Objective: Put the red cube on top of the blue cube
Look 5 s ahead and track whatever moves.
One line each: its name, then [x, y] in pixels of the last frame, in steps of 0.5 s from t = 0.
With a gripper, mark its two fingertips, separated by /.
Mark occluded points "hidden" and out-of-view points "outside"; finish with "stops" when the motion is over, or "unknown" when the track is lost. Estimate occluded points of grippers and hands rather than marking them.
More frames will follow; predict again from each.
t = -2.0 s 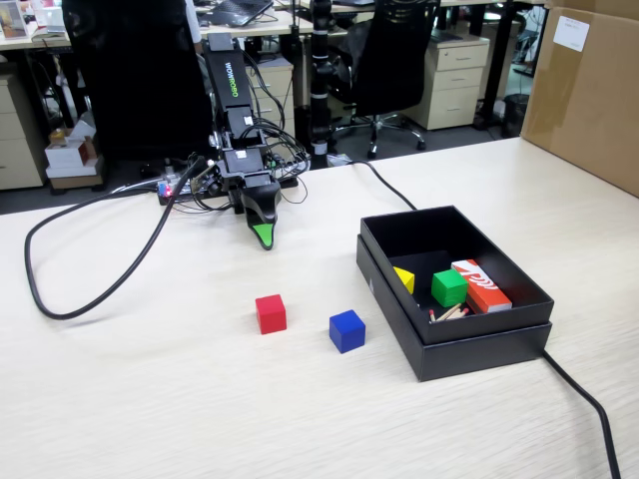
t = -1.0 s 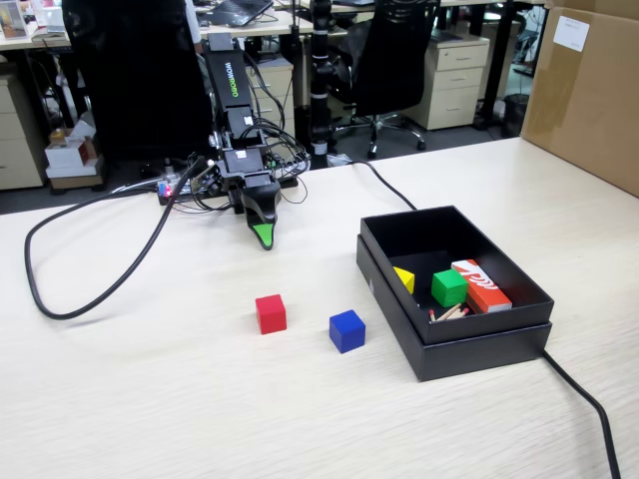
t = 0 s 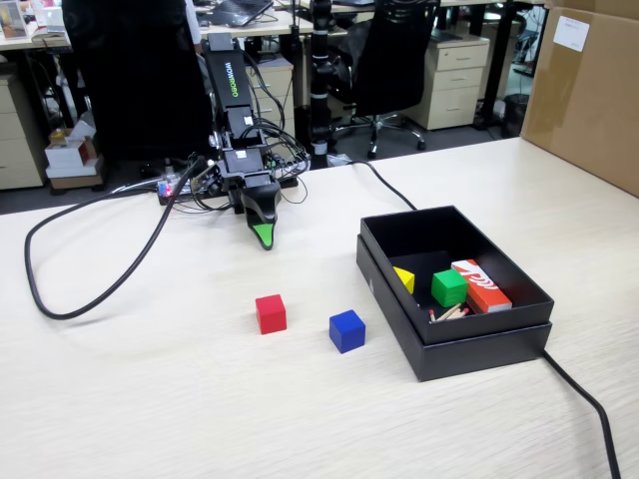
red cube: [271, 314] [271, 314] [271, 314] [271, 314] [271, 314] [271, 314] [271, 314] [271, 314] [269, 310] [285, 304] [313, 301]
black gripper with green pads: [269, 249]/[270, 223] [269, 249]/[270, 224] [269, 249]/[270, 225] [265, 236]/[267, 222] [264, 234]/[268, 230] [264, 275]/[272, 283] [263, 300]/[267, 313] [266, 306]/[270, 324] [265, 308]/[268, 327] [280, 308]/[283, 324] [306, 306]/[312, 321]

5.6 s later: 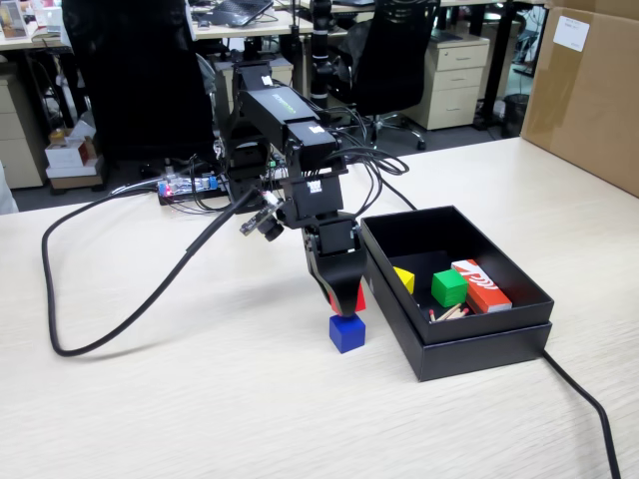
red cube: [346, 296] [346, 300] [346, 300] [350, 303] [348, 303] [346, 301] [343, 299] [343, 300] [345, 307] stops
black gripper with green pads: [336, 304]/[347, 316] [335, 307]/[345, 320] [335, 307]/[345, 320] [339, 310]/[349, 323] [337, 310]/[347, 323] [335, 308]/[345, 321] [333, 307]/[342, 320] [333, 307]/[342, 319] [334, 308]/[344, 319] [334, 304]/[347, 314] [325, 278]/[342, 279]

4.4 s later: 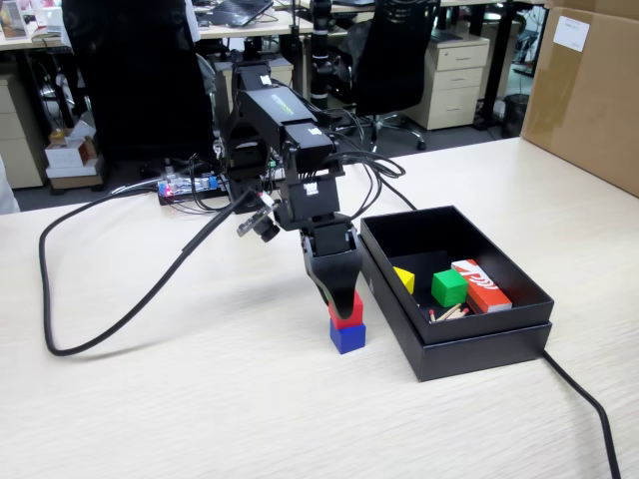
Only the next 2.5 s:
black gripper with green pads: [333, 307]/[344, 318] [328, 285]/[346, 288] [309, 261]/[322, 258] [282, 251]/[291, 247] [260, 245]/[266, 235] [258, 251]/[263, 224]

